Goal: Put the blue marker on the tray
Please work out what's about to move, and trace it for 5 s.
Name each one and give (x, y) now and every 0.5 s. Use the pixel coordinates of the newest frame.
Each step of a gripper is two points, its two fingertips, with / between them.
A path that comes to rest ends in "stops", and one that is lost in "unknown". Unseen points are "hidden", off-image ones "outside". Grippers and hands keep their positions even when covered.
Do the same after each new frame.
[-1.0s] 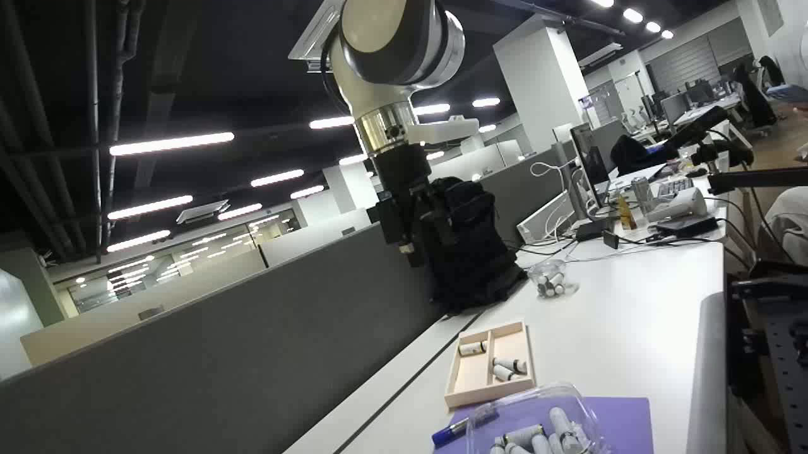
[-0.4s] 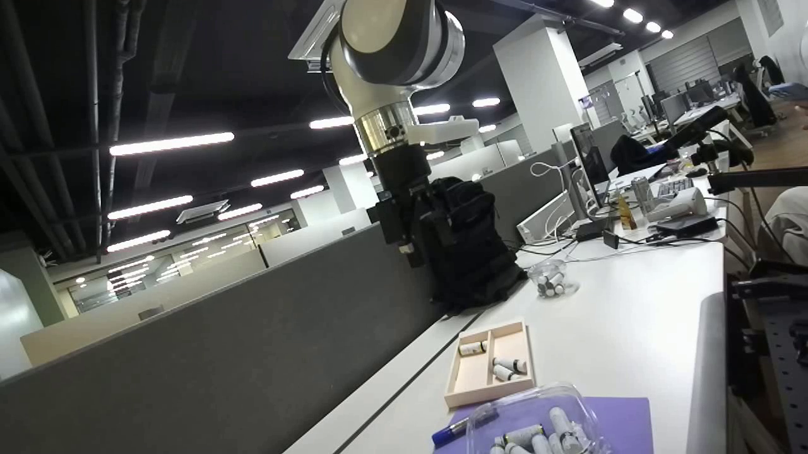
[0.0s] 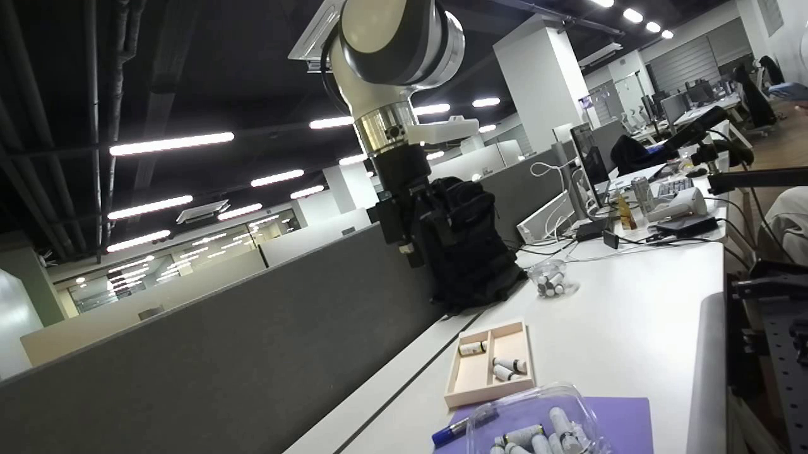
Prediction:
blue marker: (465, 425) (465, 425) (465, 425) (465, 425) (465, 425) (465, 425) (465, 425) (465, 425) (465, 425) (462, 420) (437, 390)
gripper: (446, 244)/(419, 265) (435, 257)/(414, 281) (413, 312)/(399, 333) (420, 337)/(415, 358) (427, 341)/(424, 363) (427, 356)/(427, 380) (437, 383)/(442, 411) (448, 399)/(455, 429) (460, 411)/(464, 431) (466, 419)/(467, 426) (439, 388)/(439, 394)

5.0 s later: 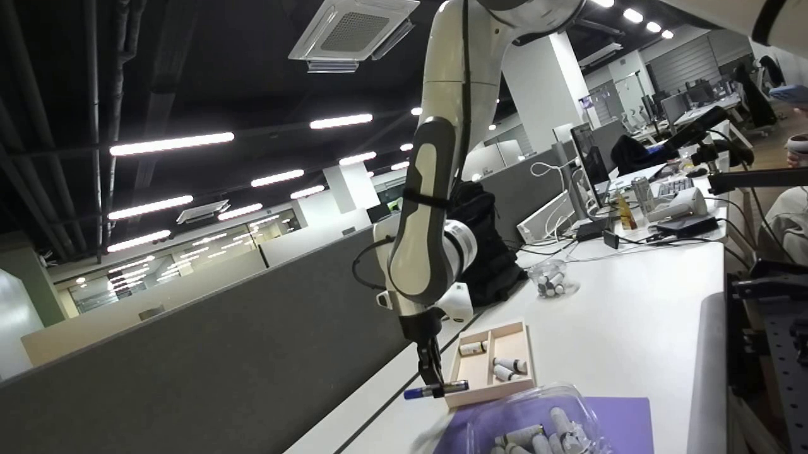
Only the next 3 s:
blue marker: (437, 390) (439, 359) (457, 347) (470, 349) (473, 360) (466, 373) (473, 374)
gripper: (439, 388)/(439, 394) (441, 357)/(438, 362) (461, 346)/(456, 351) (479, 350)/(472, 353) (489, 362)/(480, 364) (491, 368)/(465, 374) (462, 357)/(422, 366)

